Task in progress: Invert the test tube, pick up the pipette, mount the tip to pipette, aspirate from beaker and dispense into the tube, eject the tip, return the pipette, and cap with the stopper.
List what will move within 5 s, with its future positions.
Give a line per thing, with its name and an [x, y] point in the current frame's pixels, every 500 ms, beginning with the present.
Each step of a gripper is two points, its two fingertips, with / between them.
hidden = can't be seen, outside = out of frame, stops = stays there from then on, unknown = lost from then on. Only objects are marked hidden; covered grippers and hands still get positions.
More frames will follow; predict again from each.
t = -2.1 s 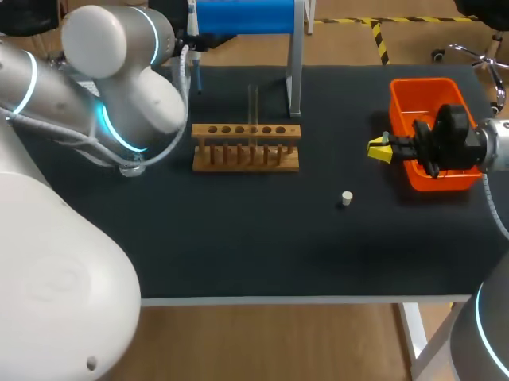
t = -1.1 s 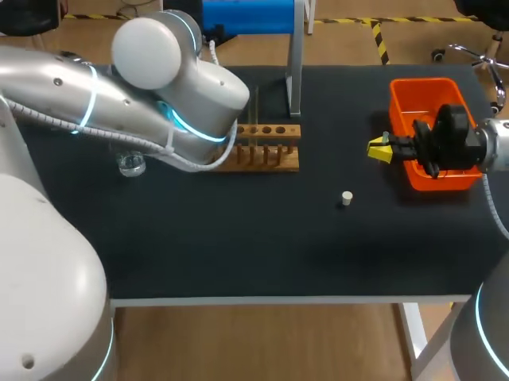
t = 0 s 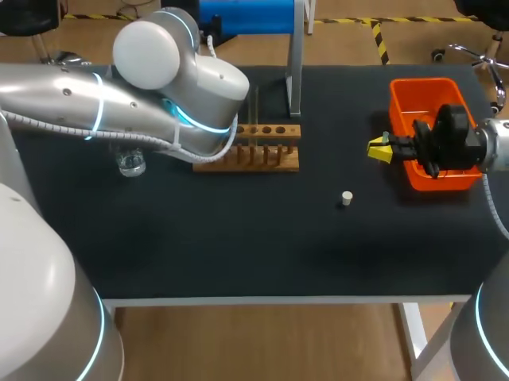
robot's left gripper: [176, 17]/[213, 18] [177, 15]/[214, 16] [178, 15]/[214, 16] [184, 18]/[204, 18] [187, 19]/[201, 19] [188, 20]/[198, 20] [186, 12]/[196, 12] outside outside outside outside

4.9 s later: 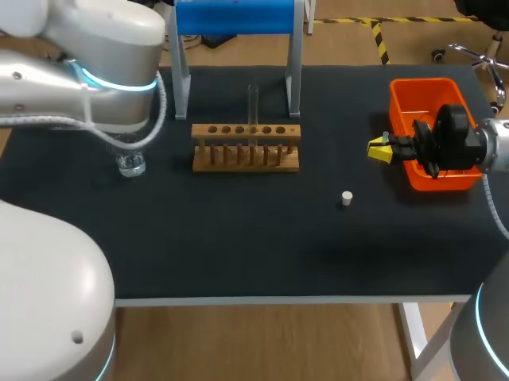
white and blue pipette: [160, 17] [156, 15] [155, 14] [157, 12] [164, 16] [174, 23] [184, 30] [188, 38] [188, 40] [195, 48] [211, 60]
robot's left gripper: outside outside outside outside outside outside [193, 2]/[195, 10] [193, 13]/[196, 21] [193, 14]/[196, 22] [198, 18]/[200, 26] [217, 39]/[218, 47]

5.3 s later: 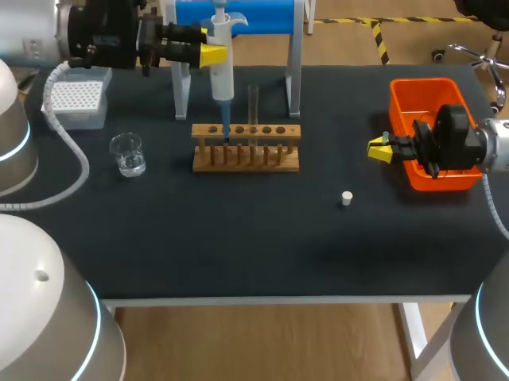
white and blue pipette: [222, 67] [236, 69] [238, 74] stops
blue pipette tip: [383, 144] [383, 144] [383, 144] [383, 144] [383, 144] [365, 148] [333, 154] [307, 158] [296, 160] [290, 160] [276, 160]
robot's left gripper: [227, 41]/[227, 50] [242, 44]/[242, 54] [244, 49]/[243, 59] [241, 53]/[239, 63] stops
robot's right gripper: [366, 150]/[365, 148] [366, 150]/[366, 148] [366, 150]/[365, 148] [366, 150]/[365, 148] [366, 150]/[365, 148] [363, 152]/[362, 150] [316, 159]/[315, 157] [280, 163]/[280, 161] [278, 164]/[278, 162] [277, 165]/[277, 163] [254, 168]/[253, 166]

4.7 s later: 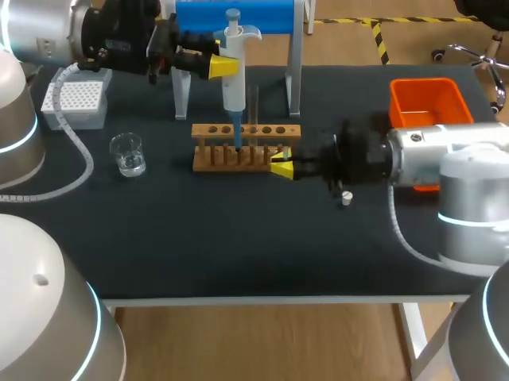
blue pipette tip: [285, 160] [269, 160] [253, 159] [237, 159] [238, 159] [238, 163] stops
robot's right gripper: [268, 166]/[267, 164] [243, 170]/[243, 167] [224, 166]/[224, 164] [219, 163]/[219, 160] [219, 161]/[219, 159] [220, 169]/[220, 167] [221, 171]/[221, 168] [221, 166]/[221, 164] [222, 168]/[222, 165] [222, 167]/[222, 164] [223, 171]/[223, 169]

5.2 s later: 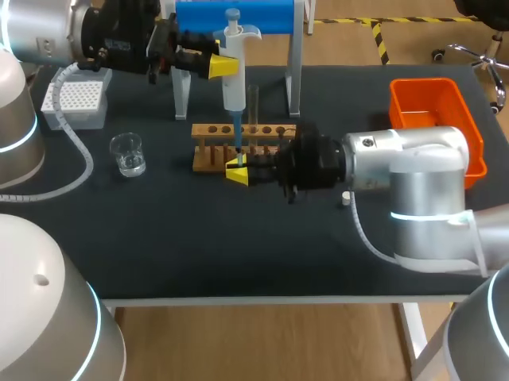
robot's right gripper: [223, 173]/[223, 170] [222, 168]/[222, 166] [223, 168]/[223, 166] [220, 174]/[220, 171] [219, 169]/[219, 166] [222, 172]/[221, 169] [221, 170]/[221, 167] [221, 167]/[221, 164] [221, 167]/[220, 165] [221, 165]/[221, 162] [222, 161]/[222, 159]

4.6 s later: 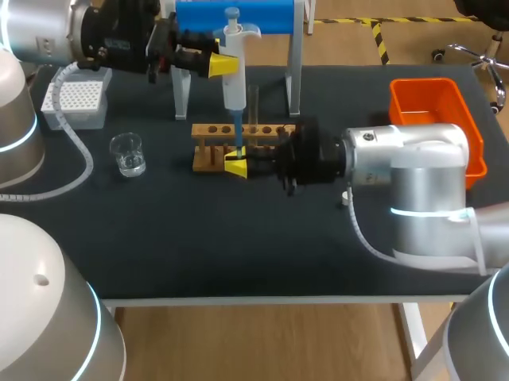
white and blue pipette: [235, 75] [235, 71] [235, 73] [235, 76] [235, 76] [235, 76] [234, 76] [223, 75] [182, 67] [140, 59] [106, 54]
blue pipette tip: [239, 160] [241, 157] [239, 159] [238, 161] [238, 161] [238, 161] [237, 161] [227, 158] [191, 145] [155, 131] [125, 122]
robot's left gripper: [240, 51]/[238, 61] [240, 49]/[238, 58] [240, 51]/[238, 61] [240, 52]/[238, 62] [240, 52]/[238, 62] [240, 52]/[238, 62] [240, 52]/[238, 62] [230, 49]/[229, 59] [166, 26]/[166, 35] [116, 23]/[116, 32] [107, 33]/[107, 42]
robot's right gripper: [221, 164]/[221, 162] [222, 160]/[222, 158] [224, 165]/[224, 157] [234, 196]/[230, 163] [252, 202]/[249, 168] stops

